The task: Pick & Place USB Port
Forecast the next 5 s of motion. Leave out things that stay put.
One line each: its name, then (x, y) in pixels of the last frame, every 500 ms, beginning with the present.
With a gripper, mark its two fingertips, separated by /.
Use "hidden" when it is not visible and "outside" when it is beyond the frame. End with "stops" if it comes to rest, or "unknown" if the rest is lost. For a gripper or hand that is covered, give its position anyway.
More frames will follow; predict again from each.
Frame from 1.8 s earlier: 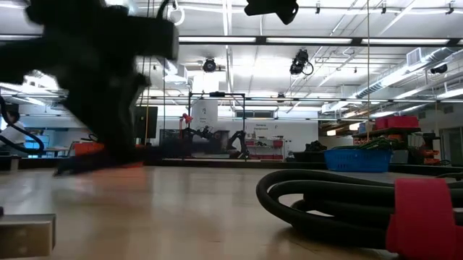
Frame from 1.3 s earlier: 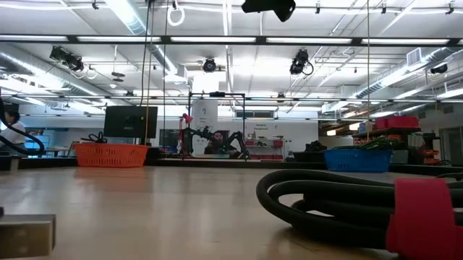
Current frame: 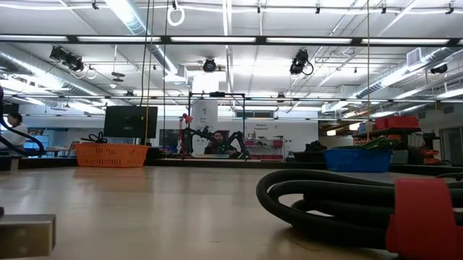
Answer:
dark purple coiled cable: hidden hidden (287, 14) (310, 48) (333, 82) (353, 111) (360, 127) (362, 136) (356, 136) (352, 138) (352, 141)
robot's left gripper: outside outside outside outside outside outside outside stops
robot's right gripper: outside outside outside (319, 47)/(320, 47) (331, 86)/(331, 86) (331, 105)/(331, 104) (348, 126)/(348, 125) (352, 135)/(352, 134) (340, 134)/(340, 133) (336, 137)/(336, 137) (336, 144)/(336, 142)

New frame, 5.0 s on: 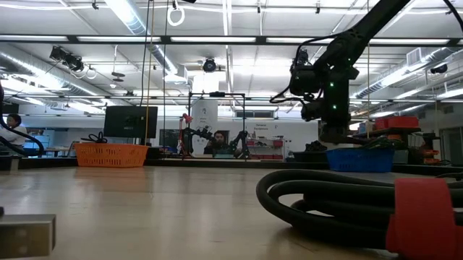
robot's right gripper: (336, 144)/(336, 142) (330, 141)/(333, 135) (327, 145)/(330, 138) (326, 141)/(331, 135) (336, 128)/(343, 123) (341, 131)/(348, 127) (339, 141)/(346, 137) (340, 146)/(347, 142) (339, 147)/(346, 144) (335, 144)/(342, 141) (338, 147)/(344, 144)

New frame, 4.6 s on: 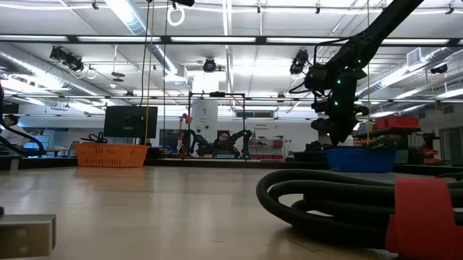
small black bundled cable: (457, 178) (457, 178) (457, 178) (457, 178) (457, 178) (457, 178) (453, 178) (442, 179) (428, 172) (307, 59) hidden
robot's left gripper: (193, 4)/outside (193, 4)/outside (193, 4)/(193, 0) (192, 4)/(193, 1) (192, 5)/(192, 1) (192, 5)/(193, 1) (192, 6)/(193, 1) (192, 6)/(193, 1) (192, 5)/(193, 1) outside outside
robot's right gripper: (335, 145)/(342, 142) (337, 146)/(343, 143) (326, 124)/(333, 124) (328, 98)/(332, 107) (420, 75)/(427, 89) outside outside (446, 185)/(457, 191) (446, 207)/(447, 207) (306, 63)/(307, 64) outside

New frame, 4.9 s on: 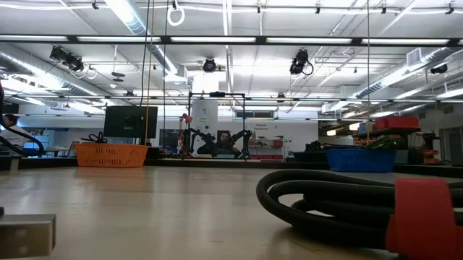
small black bundled cable: hidden hidden hidden hidden hidden hidden (226, 28) (163, 81) (137, 94) (124, 120) (122, 127)
robot's left gripper: outside outside outside outside outside outside (239, 12)/(240, 11) (176, 69)/(177, 69) (148, 83)/(148, 83) (138, 108)/(139, 109) (137, 117)/(138, 119)
robot's right gripper: outside outside outside outside outside outside (263, 15)/(266, 30) (275, 41)/(276, 62) (263, 62)/(261, 83) (261, 61)/(259, 81) (261, 60)/(258, 80)

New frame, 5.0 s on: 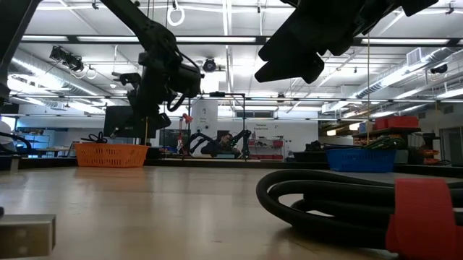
small black bundled cable: (122, 127) (103, 140) stops
black USB cable with silver plugs: (7, 234) (7, 234) (7, 234) (7, 234) (7, 234) (8, 230) (9, 219) (10, 209) (21, 179) (67, 84) (136, 84)
robot's left gripper: (137, 117)/(138, 119) (136, 118)/(139, 123) (158, 108)/(161, 108) (126, 47)/(124, 36) outside outside outside outside outside (44, 84)/(44, 84) (136, 90)/(136, 90)
robot's right gripper: (261, 60)/(258, 80) (261, 60)/(258, 80) (263, 64)/(260, 83) (266, 68)/(264, 88) (267, 69)/(264, 89) (267, 70)/(265, 90) (268, 72)/(265, 91) stops

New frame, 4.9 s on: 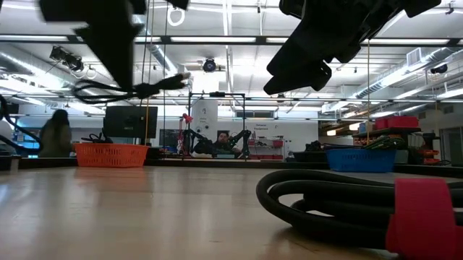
black USB cable with silver plugs: (130, 89) (160, 64) (144, 68) (121, 84) (118, 103) (118, 126) (110, 136) stops
robot's left gripper: (123, 88)/(123, 88) (158, 68)/(158, 68) (149, 63)/(149, 63) (116, 82)/(116, 82) (126, 98)/(126, 98) (120, 116)/(120, 116) (120, 127)/(120, 127) (141, 126)/(142, 126) (147, 103)/(148, 102) (152, 38)/(152, 36) (158, 34)/(157, 32)
robot's right gripper: (269, 74)/(267, 93) (271, 76)/(268, 94) (273, 80)/(270, 97) (269, 80)/(268, 96) (267, 77)/(266, 94) (267, 78)/(266, 94) (267, 78)/(266, 94) (267, 78)/(266, 94) (280, 89)/(279, 107) (375, 88)/(356, 124) outside/(447, 218)

